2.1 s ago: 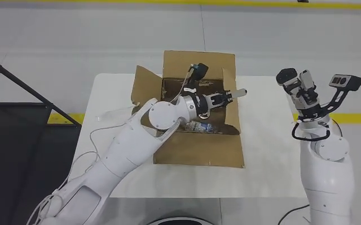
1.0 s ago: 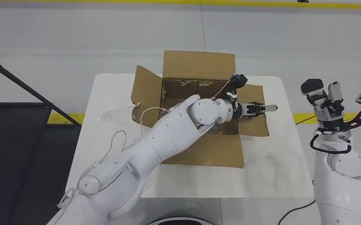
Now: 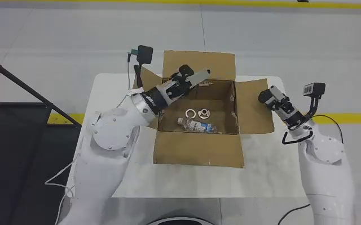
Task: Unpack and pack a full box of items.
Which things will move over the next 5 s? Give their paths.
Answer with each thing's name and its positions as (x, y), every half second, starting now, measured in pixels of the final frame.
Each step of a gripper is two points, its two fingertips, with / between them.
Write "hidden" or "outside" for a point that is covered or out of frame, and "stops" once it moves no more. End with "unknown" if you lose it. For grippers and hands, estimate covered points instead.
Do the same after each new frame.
robot's left gripper: (190, 72)/(209, 72) (151, 77)/(160, 77) (151, 77)/(160, 77) (117, 83)/(118, 76) (107, 92)/(105, 83) stops
robot's right gripper: (272, 87)/(262, 93) (246, 95)/(246, 104) (244, 91)/(249, 98) (202, 94)/(219, 85) (195, 96)/(214, 87) (188, 117)/(215, 102) (189, 115)/(214, 104) (195, 114)/(210, 108) (196, 113)/(209, 107) (197, 114)/(206, 110) (199, 112)/(203, 110)

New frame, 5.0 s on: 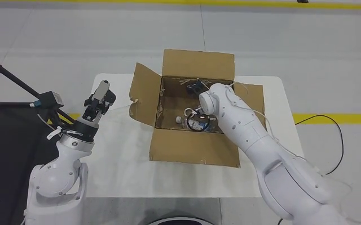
metal flange: (202, 112) (208, 102) (245, 101) (275, 115) (274, 120) stops
white tape ring: (189, 112) (189, 112) (189, 112) (189, 112) (189, 112) (189, 112) (189, 112) (189, 112) (189, 112) (189, 112) (211, 114)
robot's right gripper: (199, 112)/(203, 110) (193, 101)/(198, 99) (256, 95)/(262, 95) (273, 114)/(279, 115) (273, 117)/(279, 118) (266, 101)/(300, 106) (206, 89)/(244, 76) (186, 111)/(200, 103) (186, 112)/(196, 108) (189, 113)/(195, 110) (188, 104)/(188, 103)

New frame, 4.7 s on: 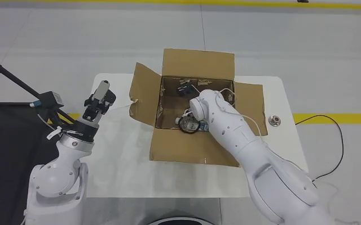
white tape ring: (189, 112) (225, 115) (261, 117) (275, 123) (273, 132) (273, 135) hidden hidden hidden (272, 135) hidden
plastic water bottle: (196, 124) (196, 124) (196, 124) (196, 124) (196, 124) (196, 124) (196, 124) (196, 124) (195, 124) (192, 120) (196, 100)
robot's right gripper: (191, 112)/(192, 112) (183, 96)/(183, 96) (241, 97)/(241, 97) (286, 135)/(287, 135) (276, 136)/(282, 138) (271, 108)/(308, 117) (200, 104)/(227, 86) (185, 128)/(203, 106) (184, 137)/(202, 117) (183, 130)/(195, 118) (184, 106)/(189, 101)

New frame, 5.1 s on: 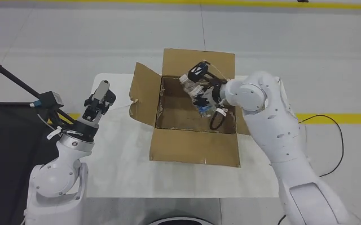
plastic water bottle: (197, 96) (241, 104) (274, 111) (268, 116) (266, 118) (264, 119) stops
robot's left gripper: (107, 92)/(105, 83) (107, 92)/(105, 83) (107, 92)/(105, 83) (107, 92)/(105, 83) (107, 92)/(105, 83) (107, 92)/(105, 83) (107, 92)/(105, 83) (107, 92)/(105, 83) (107, 92)/(105, 83) (107, 92)/(105, 83) (100, 92)/(95, 82)
robot's right gripper: (190, 100)/(195, 95) (272, 95)/(281, 95) (263, 113)/(270, 114) (255, 117)/(263, 119) (252, 117)/(270, 120) (250, 116)/(275, 120) (268, 102)/(295, 111) (273, 96)/(301, 105) (273, 96)/(301, 105) (273, 96)/(300, 106) (273, 90)/(296, 101)

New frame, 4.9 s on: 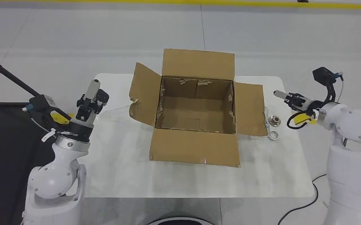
cardboard box: (196, 106) (196, 106) (196, 106) (196, 106) (192, 106) (188, 106) stops
robot's right gripper: (274, 92)/(297, 102) (274, 90)/(296, 101) (273, 91)/(289, 103) (255, 103)/(270, 111) (240, 111)/(258, 114) (240, 109)/(258, 112) (256, 108)/(274, 111) (256, 109)/(273, 112) (256, 109)/(273, 112) (257, 113)/(279, 109) (256, 113)/(278, 109)

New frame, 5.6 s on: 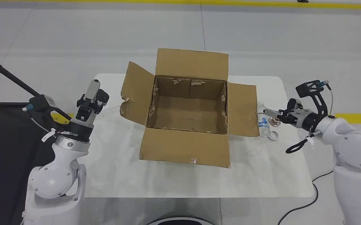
plastic water bottle: (263, 120) (263, 120) (263, 120) (263, 120) (263, 120) (263, 120) (262, 121) (265, 116) (275, 102) (241, 102) (197, 104)
robot's right gripper: (263, 111)/(290, 103) (270, 109)/(302, 100) (264, 119)/(297, 111) (252, 120)/(284, 114) (248, 122)/(280, 117) (250, 122)/(278, 118) (249, 124)/(278, 120) (254, 125)/(269, 123) (263, 110)/(275, 109) (230, 101)/(242, 95) (178, 116)/(188, 110)

